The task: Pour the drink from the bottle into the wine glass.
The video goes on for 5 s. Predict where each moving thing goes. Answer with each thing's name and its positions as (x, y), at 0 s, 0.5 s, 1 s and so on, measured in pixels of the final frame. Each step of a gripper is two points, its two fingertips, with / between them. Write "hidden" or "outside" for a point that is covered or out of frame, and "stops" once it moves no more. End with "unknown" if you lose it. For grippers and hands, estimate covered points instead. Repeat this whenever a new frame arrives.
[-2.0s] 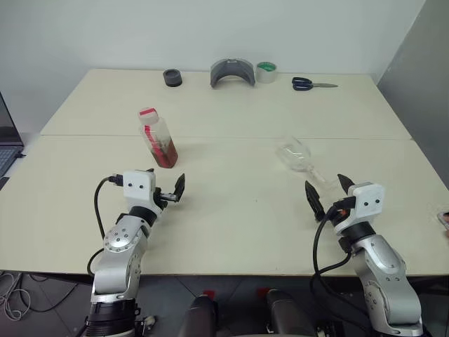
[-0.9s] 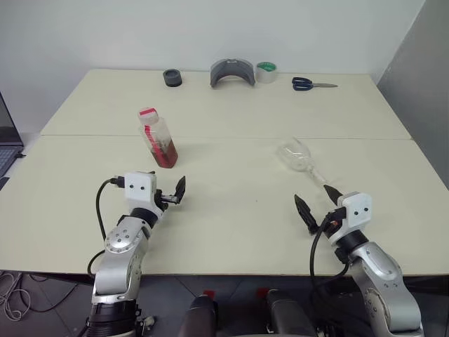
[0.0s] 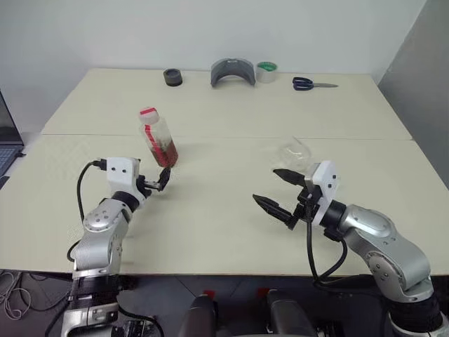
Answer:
clear bottle with reddish drink: (159, 139) (159, 139) (159, 139) (159, 139) (159, 138) (161, 138) (177, 138) (211, 147) (248, 156) (249, 160) (251, 164)
bottle cap with red stripe: (148, 115) (148, 115) (148, 115) (149, 115) (150, 114) (153, 115) (168, 116) (206, 124) (247, 133) (249, 136) (250, 138)
left gripper: (140, 159)/(170, 164) (141, 140)/(170, 148) (142, 133)/(171, 140) (143, 126)/(172, 132) (146, 121)/(172, 126) (149, 121)/(173, 125) (168, 119)/(191, 126) (209, 128)/(227, 137) (254, 140)/(267, 151) (257, 145)/(268, 157) (261, 150)/(269, 163)
right gripper: (253, 194)/(272, 171) (247, 192)/(266, 165) (245, 189)/(264, 162) (244, 186)/(263, 159) (243, 184)/(262, 157) (243, 183)/(262, 156) (244, 180)/(263, 152) (245, 172)/(266, 144) (244, 161)/(267, 133) (237, 153)/(261, 127) (231, 144)/(255, 121)

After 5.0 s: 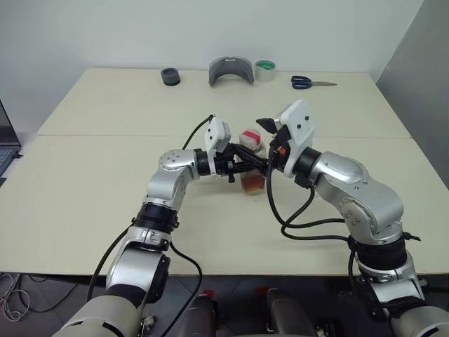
clear bottle with reddish drink: (251, 164) (249, 164) (248, 168) (243, 162) (243, 161) (243, 159) (245, 166) (240, 162) (239, 161) (240, 162) (240, 165)
bottle cap with red stripe: (250, 138) (248, 139) (248, 146) (243, 138) (243, 137) (243, 135) (246, 143) (241, 138) (239, 137) (240, 140) (241, 143)
left gripper: (261, 150)/(269, 163) (260, 150)/(267, 164) (260, 155)/(265, 170) (255, 149)/(261, 162) (255, 148)/(261, 161) (255, 147)/(261, 160) (257, 153)/(262, 168) (252, 149)/(258, 163) (251, 147)/(257, 161) (252, 149)/(258, 163) (253, 152)/(258, 166)
right gripper: (231, 144)/(255, 121) (232, 143)/(246, 128) (234, 154)/(241, 136) (235, 150)/(260, 125) (231, 142)/(252, 124) (227, 133)/(243, 123) (231, 150)/(238, 133) (227, 140)/(251, 121) (223, 134)/(253, 116) (221, 141)/(244, 124) (224, 147)/(234, 131)

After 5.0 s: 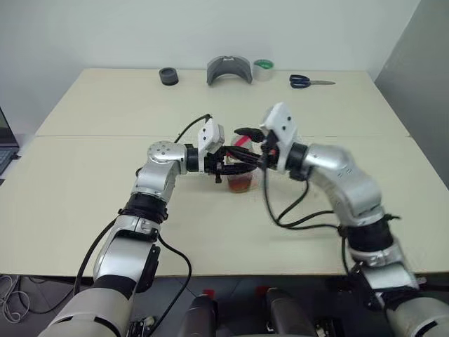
clear bottle with reddish drink: (240, 165) (237, 164) (236, 164) (235, 164) (235, 161) (233, 161) stops
bottle cap with red stripe: (241, 143) (239, 142) (237, 141) (235, 140) (236, 138) (233, 137) stops
left gripper: (253, 152)/(258, 166) (249, 150)/(255, 165) (248, 150)/(253, 165) (246, 150)/(251, 165) (246, 148)/(252, 163) (244, 148)/(250, 163) stops
right gripper: (224, 147)/(234, 131) (223, 151)/(239, 121) (215, 150)/(237, 119) (221, 145)/(245, 120) (224, 144)/(248, 119) (222, 143)/(246, 117) (219, 141)/(243, 114) (218, 139)/(241, 112) (220, 141)/(244, 113) stops

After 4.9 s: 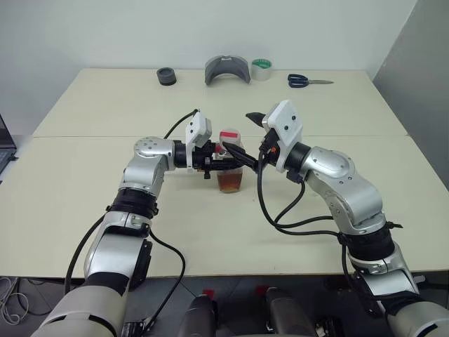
clear bottle with reddish drink: (230, 161) (230, 161) (229, 161) (228, 162) (227, 161) (218, 153) (179, 144) (157, 142) (141, 141) (127, 140) (126, 140)
bottle cap with red stripe: (230, 137) (230, 137) (229, 137) (236, 126) (241, 115) stops
left gripper: (241, 147)/(247, 162) (241, 147)/(247, 162) (241, 147)/(246, 162) (239, 148)/(245, 163) (238, 147)/(244, 162) (223, 139)/(234, 151) (175, 129)/(193, 137) (149, 129)/(171, 136) (130, 132)/(155, 137) (114, 136)/(143, 140) (115, 144)/(145, 149)
right gripper: (222, 142)/(246, 114) (222, 143)/(246, 115) (224, 143)/(246, 115) (224, 147)/(246, 119) (222, 153)/(244, 124) (215, 167)/(233, 135) (200, 170)/(221, 142) (189, 173)/(211, 145) (179, 175)/(200, 146) (172, 176)/(193, 147) (190, 177)/(211, 149)

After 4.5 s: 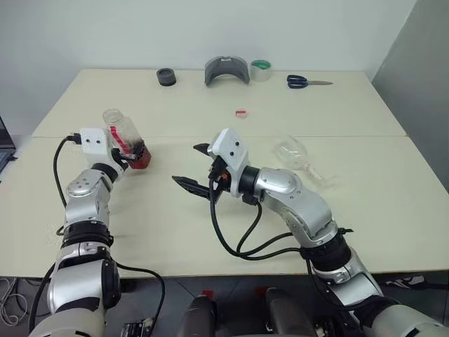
clear wine glass: (301, 161) (301, 161) (301, 161) (301, 161) (301, 161) (301, 161) (301, 161) (301, 161) (299, 154) (286, 129) (280, 124)
left gripper: (114, 136)/(143, 140) (115, 144)/(145, 149) (117, 152)/(148, 159) (121, 160)/(152, 166) (159, 163)/(186, 177) (210, 162)/(227, 187) (230, 168)/(242, 197) (240, 173)/(250, 202) (244, 173)/(254, 203) (225, 162)/(239, 188) (215, 155)/(230, 179)
right gripper: (172, 176)/(193, 147) (190, 177)/(211, 149) (209, 177)/(229, 152) (218, 180)/(238, 156) (235, 176)/(257, 154) (272, 162)/(297, 147) (297, 169)/(318, 156) (302, 175)/(315, 167) (300, 169)/(306, 163) (285, 146)/(291, 142) (275, 141)/(282, 139)

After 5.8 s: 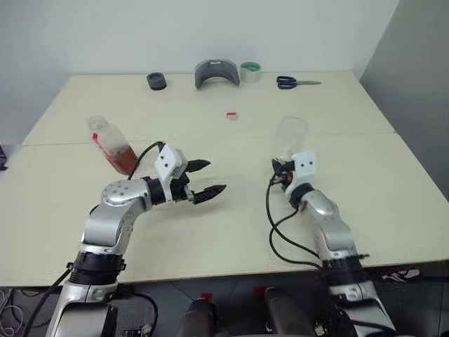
clear bottle with reddish drink: (114, 145) (112, 146) (113, 145) (115, 144) (117, 144) (120, 142) stops
clear wine glass: (288, 147) (257, 140) (249, 141) (247, 142) (250, 143) (252, 143) stops
left gripper: (211, 163)/(227, 185) (183, 171)/(201, 191) (182, 169)/(201, 190) (188, 165)/(207, 187) (192, 159)/(213, 180) (185, 156)/(209, 173) (180, 156)/(206, 170) (179, 158)/(205, 172) (177, 156)/(204, 170) (175, 158)/(202, 170) (174, 160)/(201, 172)
right gripper: (272, 159)/(284, 157) (245, 152)/(257, 152) (236, 161)/(253, 155) (238, 173)/(261, 162) (263, 189)/(287, 177) (269, 191)/(295, 179) (272, 187)/(299, 175) stops

